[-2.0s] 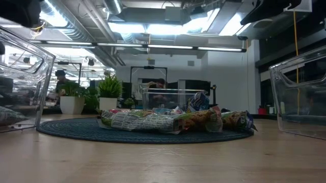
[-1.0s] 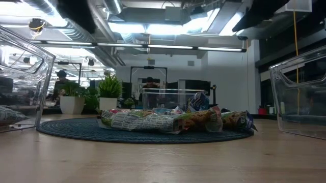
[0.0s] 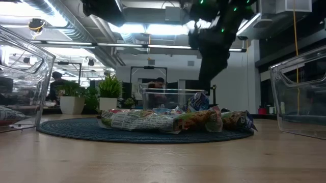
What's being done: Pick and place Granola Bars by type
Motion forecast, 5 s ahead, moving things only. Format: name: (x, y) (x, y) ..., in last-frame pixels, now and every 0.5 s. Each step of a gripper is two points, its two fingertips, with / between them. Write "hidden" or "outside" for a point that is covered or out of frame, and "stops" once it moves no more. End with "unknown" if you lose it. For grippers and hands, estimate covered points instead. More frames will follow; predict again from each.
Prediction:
green and orange granola bar: hidden hidden hidden hidden (188, 85) (209, 7) hidden hidden hidden hidden hidden
robot's left gripper: (121, 27)/(123, 25) (120, 24)/(122, 22) (120, 24)/(122, 22) (120, 24)/(122, 22) (120, 24)/(122, 22) (127, 18)/(128, 16) outside outside outside outside outside
robot's right gripper: (200, 83)/(203, 86) (200, 113)/(204, 115) (194, 114)/(199, 118) (197, 121)/(199, 122) (202, 84)/(203, 85) outside outside outside outside outside outside

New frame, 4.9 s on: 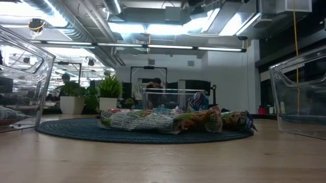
robot's left gripper: outside outside outside outside outside outside outside outside outside outside (58, 36)/(56, 32)
robot's right gripper: outside outside outside outside outside outside outside outside outside outside/(217, 4) (207, 23)/(202, 31)

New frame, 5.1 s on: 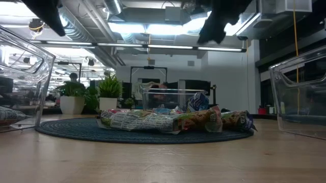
blue and green granola bar: (232, 120) (232, 120) (232, 120) (228, 114) (217, 99) (210, 90) hidden hidden hidden hidden hidden
robot's left gripper: (64, 36)/(61, 33) (72, 35)/(70, 33) (77, 33)/(76, 31) (77, 33)/(76, 31) (79, 32)/(79, 30) (79, 32)/(79, 30) (80, 31)/(80, 30) (83, 30)/(83, 28) (86, 28)/(86, 27) (88, 27)/(89, 26) (88, 27)/(89, 25)
robot's right gripper: (201, 38)/(199, 45) (202, 87)/(205, 91) (202, 106)/(210, 110) (207, 121)/(215, 123) (211, 119)/(211, 119) (189, 78)/(189, 78) (203, 58)/(203, 58) outside outside outside outside

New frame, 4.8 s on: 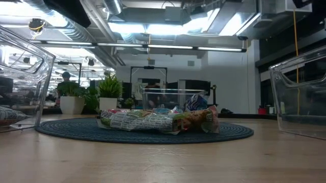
robot's left gripper: (88, 27)/(89, 25) (88, 27)/(88, 26) (89, 26)/(88, 26) (89, 26)/(88, 26) (89, 26)/(88, 26) (90, 25)/(89, 25) (93, 23)/(92, 23) stops
robot's right gripper: outside outside outside outside outside outside outside outside/(323, 87) (285, 19)/(272, 24) (245, 30)/(233, 33) (228, 32)/(212, 38)

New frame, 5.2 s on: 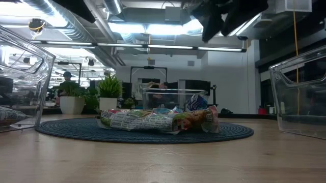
blue and green granola bar: (196, 106) (196, 106) (196, 106) (195, 106) (194, 105) (195, 101) (199, 87) (216, 50) (231, 26) hidden hidden
robot's right gripper: (223, 36)/(205, 42) (212, 73)/(194, 74) (202, 96)/(183, 96) (199, 108)/(187, 107) (193, 108)/(191, 107) (178, 80)/(178, 80) (197, 77)/(196, 77) (214, 31)/(214, 31) (226, 4)/(226, 4) outside outside

